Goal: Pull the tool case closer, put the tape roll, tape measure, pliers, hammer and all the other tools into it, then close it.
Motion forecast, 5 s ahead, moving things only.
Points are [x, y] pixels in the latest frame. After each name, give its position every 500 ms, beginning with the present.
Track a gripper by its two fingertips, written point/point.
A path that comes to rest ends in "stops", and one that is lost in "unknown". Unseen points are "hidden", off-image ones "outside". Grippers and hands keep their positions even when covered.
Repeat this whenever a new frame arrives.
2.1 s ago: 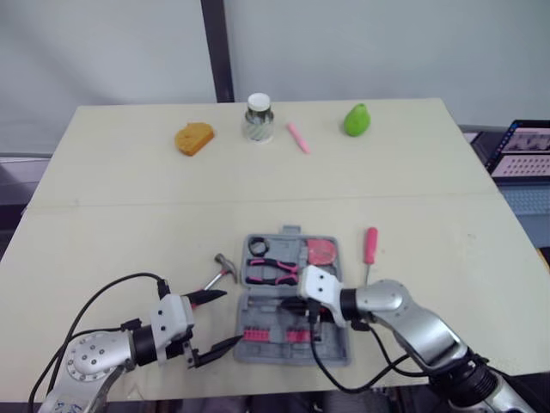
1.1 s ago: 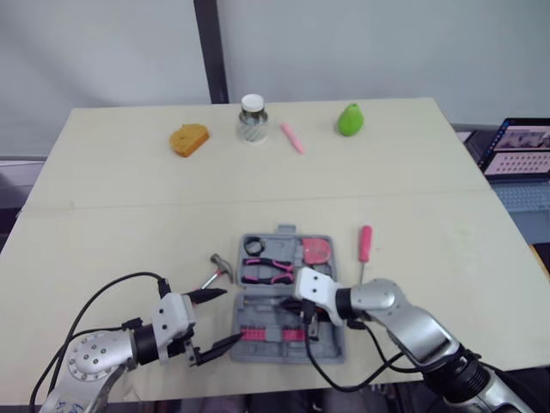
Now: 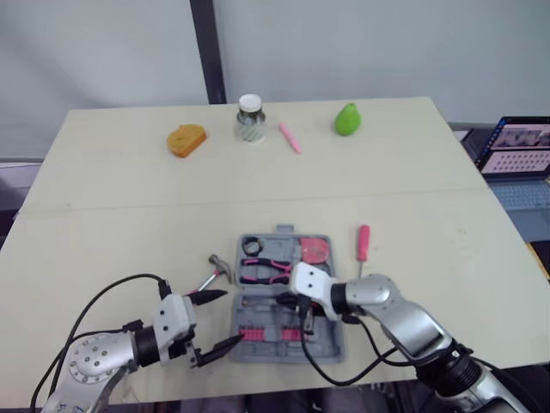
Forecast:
grey tool case: [286, 298] [286, 298] [288, 300] [289, 300] [288, 299] [289, 299] [288, 298] [287, 298] [289, 298] [295, 298] [299, 298]
pink-handled hammer: [193, 295] [193, 295] [195, 296] [195, 295] [195, 295] [196, 295] [194, 295] [194, 295] [197, 294] [204, 289] [209, 286]
pink-handled screwdriver: [361, 262] [361, 263] [362, 266] [363, 266] [363, 265] [364, 264] [362, 263] [361, 263] [364, 263] [372, 266] [377, 268]
clear tester screwdriver: [276, 301] [276, 301] [278, 303] [278, 303] [278, 302] [278, 302] [276, 301] [276, 301] [278, 301] [285, 300] [289, 299]
left gripper: [229, 293]/[244, 335] [229, 293]/[244, 336] [230, 294]/[245, 337] [231, 288]/[247, 331] [233, 280]/[249, 322] [179, 267]/[201, 296] [119, 268]/[145, 288] [108, 274]/[134, 294] [117, 274]/[143, 295] [124, 274]/[150, 295] [162, 267]/[184, 291]
right gripper: [275, 298]/[275, 301] [275, 298]/[275, 301] [277, 304]/[277, 307] [279, 305]/[279, 309] [279, 290]/[279, 294] [364, 276]/[358, 282] [454, 274]/[434, 287] [475, 269]/[448, 286] [470, 269]/[444, 286] [464, 269]/[438, 287] [413, 256]/[394, 283]

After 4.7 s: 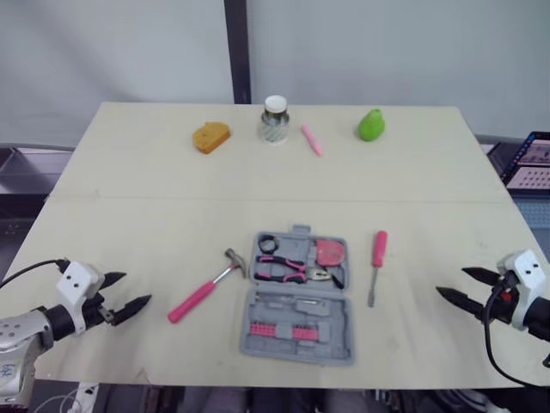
pink-handled hammer: [209, 286] [209, 286] [209, 285] [208, 281] [210, 276] [227, 280] [257, 292] [284, 306] [296, 311] [302, 313] [308, 316]
left gripper: [126, 274]/[152, 295] [187, 262]/[205, 288] [226, 255]/[242, 281] [228, 255]/[238, 272] [240, 264]/[241, 269] [264, 277]/[263, 283] [295, 294]/[293, 300] [322, 309]/[320, 314] [333, 314]/[331, 319] [337, 318]/[335, 323] [340, 321]/[339, 326]
right gripper: [461, 268]/[436, 287] [382, 248]/[366, 280] [325, 225]/[316, 272] [327, 224]/[316, 268] [342, 247]/[333, 291] [366, 283]/[362, 329] [371, 290]/[369, 337] [375, 291]/[371, 338] [377, 292]/[372, 339] stops

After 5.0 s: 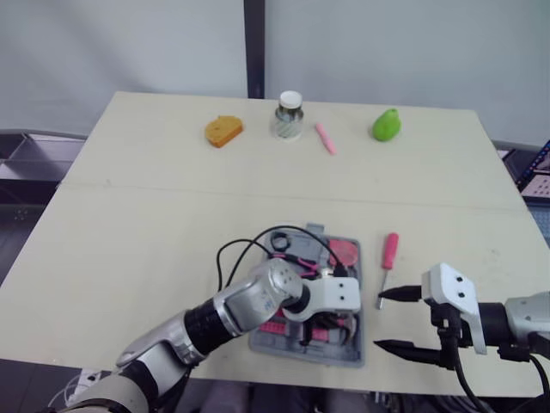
left gripper: [340, 321]/[339, 326] [340, 320]/[339, 326] [337, 305]/[337, 317] [334, 285]/[336, 305] [328, 281]/[330, 302] [318, 299]/[318, 311] [311, 314]/[309, 318] [313, 313]/[311, 318] [315, 315]/[313, 319] [278, 307]/[281, 315] [216, 291]/[227, 306]
right gripper: [377, 295]/[373, 342] [377, 295]/[373, 342] [376, 292]/[372, 338] [375, 287]/[370, 334] [374, 283]/[368, 329] [371, 278]/[365, 324] [370, 276]/[363, 321] [371, 278]/[365, 324] [373, 279]/[366, 325] [394, 279]/[383, 318] [430, 278]/[411, 306]

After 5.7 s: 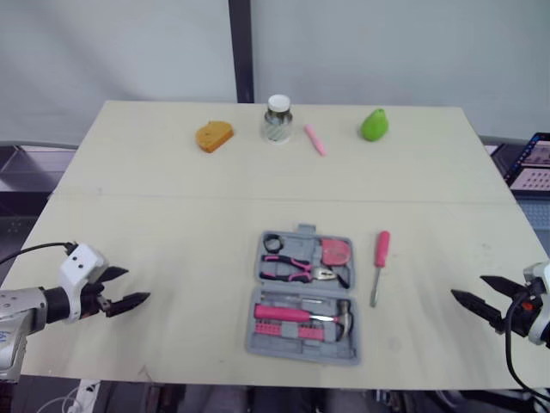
grey tool case: [304, 298] [301, 297] [290, 297] [292, 297] [294, 297] [296, 297] [298, 297] stops
pink-handled hammer: [304, 316] [301, 316] [290, 317] [292, 317] [294, 317] [296, 317] [297, 317] stops
pink-handled screwdriver: [379, 268] [374, 266] [360, 261] [363, 262] [366, 263] [368, 264] [370, 265] [377, 268] stops
clear tester screwdriver: [293, 299] [290, 299] [279, 300] [282, 300] [284, 300] [286, 299] [287, 299] stops
left gripper: [129, 270]/[151, 293] [138, 266]/[159, 290] [145, 265]/[165, 289] [147, 271]/[168, 294] [147, 271]/[168, 295] [148, 271]/[169, 295] [151, 269]/[172, 293] [156, 269]/[175, 293] [201, 261]/[217, 291] [257, 252]/[268, 289] [297, 241]/[307, 283]
right gripper: [480, 276]/[450, 290] [478, 280]/[449, 293] [477, 284]/[449, 299] [473, 281]/[444, 295] [472, 279]/[443, 293] [471, 277]/[443, 292] [471, 276]/[442, 291] [471, 277]/[442, 291] [442, 270]/[417, 281] [406, 261]/[387, 268] [383, 257]/[370, 260]

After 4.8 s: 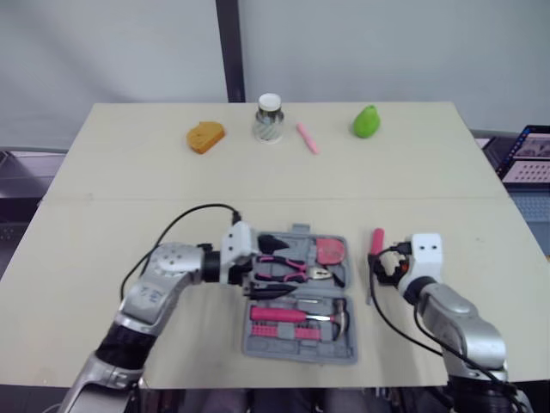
pink-handled screwdriver: [374, 266] [378, 265] [385, 256] [336, 298] [294, 345] stops
left gripper: [290, 246]/[298, 287] [308, 234]/[319, 276] [297, 237]/[307, 279] [231, 287]/[233, 334] [198, 327]/[196, 384] [199, 322]/[199, 378] [201, 319]/[202, 374] [202, 316]/[204, 370] [205, 316]/[207, 369] stops
right gripper: [384, 256]/[369, 260] [382, 258]/[373, 261] [387, 254]/[381, 257] [332, 293]/[329, 299] [292, 343]/[291, 348] [291, 343]/[291, 349] [289, 344]/[288, 349] [289, 344]/[288, 349] [272, 332]/[266, 354] [271, 337]/[271, 341] [279, 344]/[278, 349]

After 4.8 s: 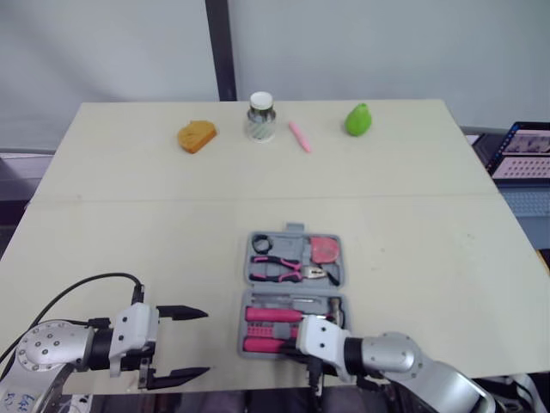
grey tool case: [295, 296] [295, 296] [295, 296] [295, 296] [296, 297] [298, 298] [298, 298] [297, 298] [296, 299] [281, 330] [282, 327]
pink-handled hammer: [295, 316] [295, 316] [295, 316] [295, 316] [296, 317] [297, 318] [297, 318] [297, 318] [295, 319] [281, 351] [282, 349]
pink-handled screwdriver: [294, 348] [294, 348] [294, 348] [294, 348] [295, 348] [297, 348] [297, 348] [297, 348] [295, 350] [281, 387] [282, 385]
clear tester screwdriver: [284, 299] [284, 299] [284, 299] [285, 300] [286, 300] [287, 301] [287, 301] [287, 300] [285, 303] [271, 332] [272, 331]
left gripper: [209, 315]/[211, 368] [210, 316]/[211, 369] [210, 317]/[211, 370] [211, 314]/[212, 367] [213, 299]/[215, 348] [214, 284]/[219, 329] [222, 271]/[231, 308] [250, 278]/[253, 284] [253, 286]/[254, 289] [235, 318]/[234, 323] [237, 317]/[235, 320]
right gripper: [279, 345]/[278, 349] [278, 343]/[278, 348] [280, 343]/[279, 348] [285, 339]/[284, 344] [298, 319]/[298, 323] [312, 299]/[312, 302] [341, 289]/[340, 293] [358, 291]/[357, 294] [339, 293]/[339, 296] [325, 318]/[325, 322] [325, 316]/[325, 320]

